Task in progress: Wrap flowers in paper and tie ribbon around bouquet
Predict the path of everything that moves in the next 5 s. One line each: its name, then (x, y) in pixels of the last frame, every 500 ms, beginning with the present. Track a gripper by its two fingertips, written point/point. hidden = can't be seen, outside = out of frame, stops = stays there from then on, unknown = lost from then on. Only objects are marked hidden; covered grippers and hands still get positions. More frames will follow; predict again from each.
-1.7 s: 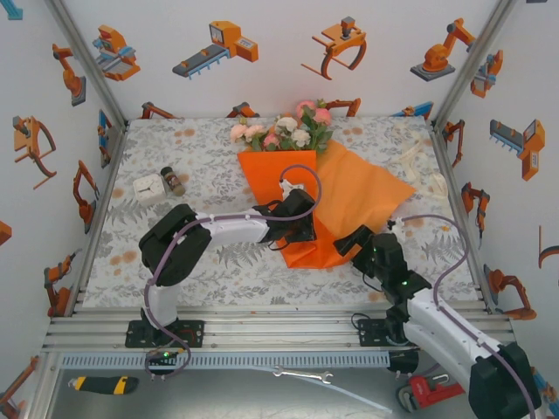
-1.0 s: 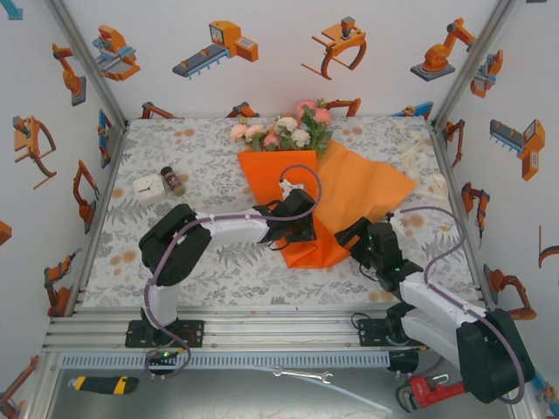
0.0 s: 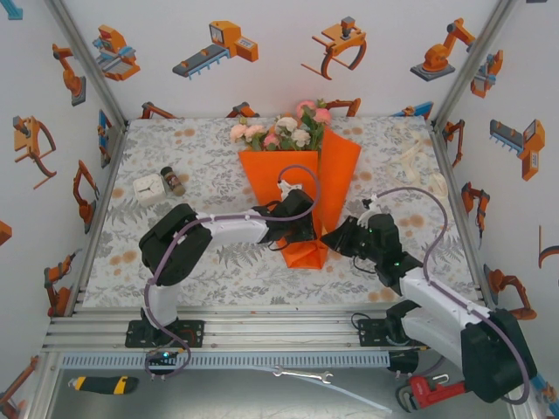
orange wrapping paper: (300, 191) (300, 193) (300, 193) (298, 194) (293, 196) (290, 197) stops
robot's left gripper: (301, 224)/(313, 223) (291, 222)/(302, 219) (282, 223)/(293, 220) (283, 232)/(293, 230) (282, 232)/(292, 230) (269, 229)/(279, 225) (251, 223)/(260, 218) (259, 223)/(267, 219) (258, 224)/(266, 220) (243, 219)/(252, 214) (265, 217)/(271, 213)
robot's right gripper: (331, 227)/(334, 228) (329, 225)/(329, 225) (330, 225)/(330, 225) (316, 221)/(316, 221) (298, 229)/(304, 230) (301, 234)/(302, 234) (300, 236)/(300, 236) (289, 227)/(290, 228) (282, 241)/(288, 242) (280, 242)/(288, 243) (285, 232)/(294, 233)

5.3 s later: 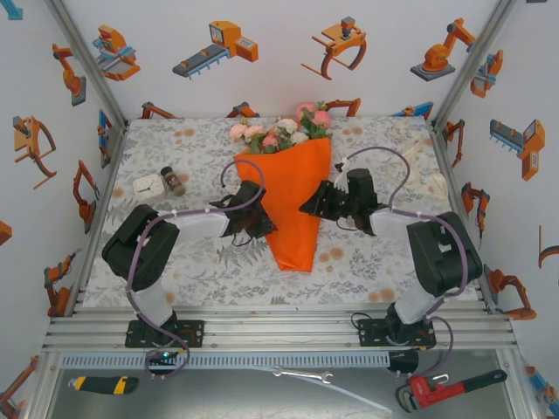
robot's left gripper: (261, 220)/(267, 216) (261, 220)/(267, 217) (254, 220)/(263, 215) (298, 196)/(309, 195) (298, 231)/(307, 231) (297, 231)/(306, 231) (297, 231)/(308, 230) (292, 223)/(303, 222) (271, 233)/(286, 232) (255, 210)/(278, 216) (239, 208)/(268, 217)
robot's right gripper: (308, 197)/(316, 201) (315, 175)/(322, 181) (327, 150)/(334, 156) (335, 155)/(344, 161) (328, 177)/(331, 180) (328, 160)/(330, 163) (337, 136)/(340, 139) (332, 170)/(335, 173) (322, 189)/(331, 193) (401, 143)/(415, 152) (395, 160)/(400, 162)

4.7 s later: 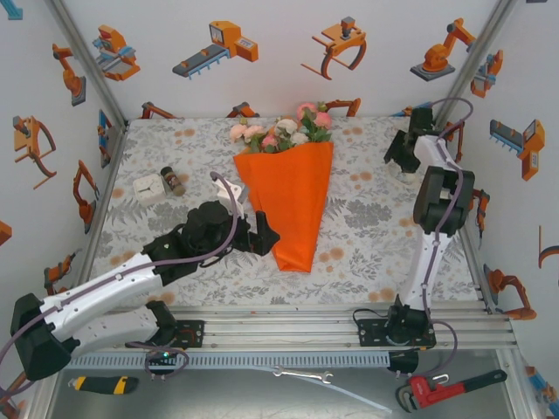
cream ribbon: (421, 169) (417, 174) (389, 189) (327, 220) (321, 223) (321, 223) (321, 222) (321, 222) (313, 220) (300, 218) (295, 218)
robot's left gripper: (245, 210)/(273, 219) (236, 209)/(265, 217) (213, 207)/(243, 211) (195, 216)/(226, 215) (276, 191)/(298, 198) (329, 190)/(344, 202) (335, 200)/(344, 212) (339, 207)/(339, 207) (220, 142)/(220, 142) (107, 243)/(107, 242) (122, 226)/(138, 205)
robot's right gripper: (397, 155)/(410, 162) (395, 161)/(395, 161) (332, 127)/(332, 127) (263, 182)/(277, 182) (383, 181)/(396, 191) (381, 182)/(393, 193) (379, 189)/(391, 199) (382, 188)/(394, 199) (403, 182)/(416, 195) (411, 186)/(424, 198) (432, 192)/(432, 192)

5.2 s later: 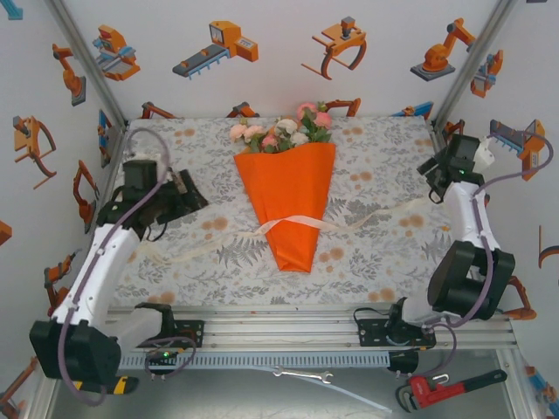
cream ribbon: (295, 219) (299, 220) (299, 220) (302, 232) (308, 249) (312, 259) (314, 265) stops
robot's left gripper: (172, 198)/(195, 190) (240, 218)/(254, 235) (242, 226)/(244, 229) (234, 219)/(234, 219) (204, 244)/(204, 244) (208, 258)/(214, 258) (214, 249)/(229, 248) (217, 214)/(243, 203) (242, 199)/(261, 188) (256, 195)/(261, 190) (259, 184)/(259, 184)
robot's right gripper: (440, 169)/(454, 186) (334, 194)/(352, 190) (322, 221)/(335, 214) (325, 234)/(325, 234) (321, 244)/(321, 244) (338, 261)/(338, 261) (351, 257)/(364, 261) (340, 206)/(357, 217) (327, 194)/(340, 203) (324, 191)/(333, 199) (330, 190)/(330, 190)

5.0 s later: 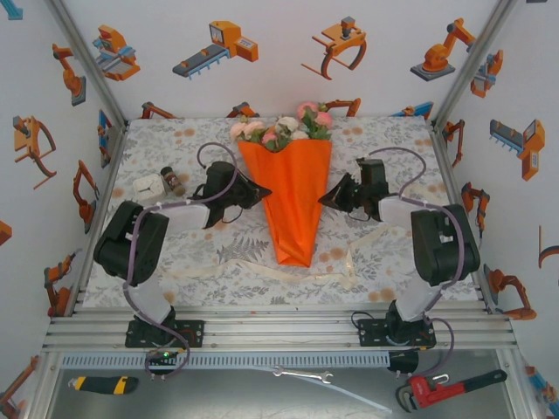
orange wrapping paper: (289, 195) (285, 216) (283, 220) stops
pink and white flowers: (286, 161) (284, 178) stops
cream ribbon: (314, 266) (314, 266) (314, 266) (314, 266) (314, 266) (312, 260) (309, 250) (303, 208) (286, 207) (268, 206) (259, 209)
robot's left gripper: (260, 183)/(260, 183) (254, 205)/(254, 205) (238, 215)/(249, 204) (180, 211)/(200, 197) (144, 252)/(165, 232) (142, 281)/(156, 257) (157, 255)/(157, 255) (162, 169)/(162, 169) (197, 171)/(197, 171) (215, 187)/(215, 187) (199, 197)/(199, 197)
robot's right gripper: (330, 191)/(330, 191) (322, 213)/(322, 213) (320, 210)/(330, 217) (390, 196)/(401, 209) (402, 211)/(403, 213) (414, 169)/(414, 169) (405, 172)/(405, 172) (422, 122)/(422, 122) (414, 137)/(414, 137) (297, 142)/(297, 142) (190, 166)/(206, 167)

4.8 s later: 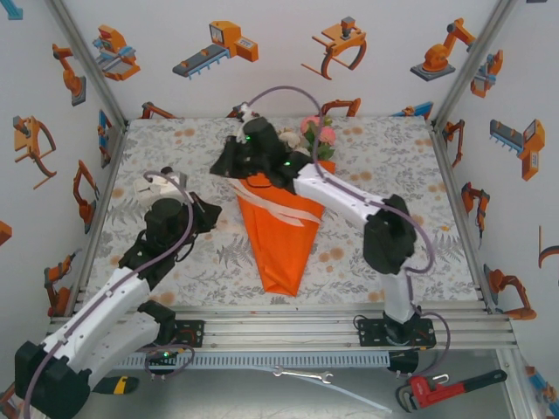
cream ribbon: (258, 206) (261, 214) (268, 218) (272, 217) (266, 218) (268, 218) (265, 220) (261, 223) (260, 224) (260, 224) (265, 217)
robot's left gripper: (207, 195)/(207, 195) (209, 190)/(209, 190) (279, 174)/(279, 174) (304, 170)/(317, 181) (175, 190)/(189, 184) (199, 214)/(210, 205) (189, 187)/(189, 187) (152, 182)/(172, 183) (223, 199)/(238, 201) (221, 195)/(237, 197) (219, 195)/(237, 196)
robot's right gripper: (216, 156)/(221, 157) (225, 136)/(241, 138) (293, 148)/(310, 153) (346, 176)/(363, 183) (329, 189)/(344, 194) (328, 183)/(343, 189) (329, 183)/(344, 189) (329, 184)/(344, 190) (328, 193)/(344, 197) (324, 207)/(327, 208) (334, 170)/(334, 170)

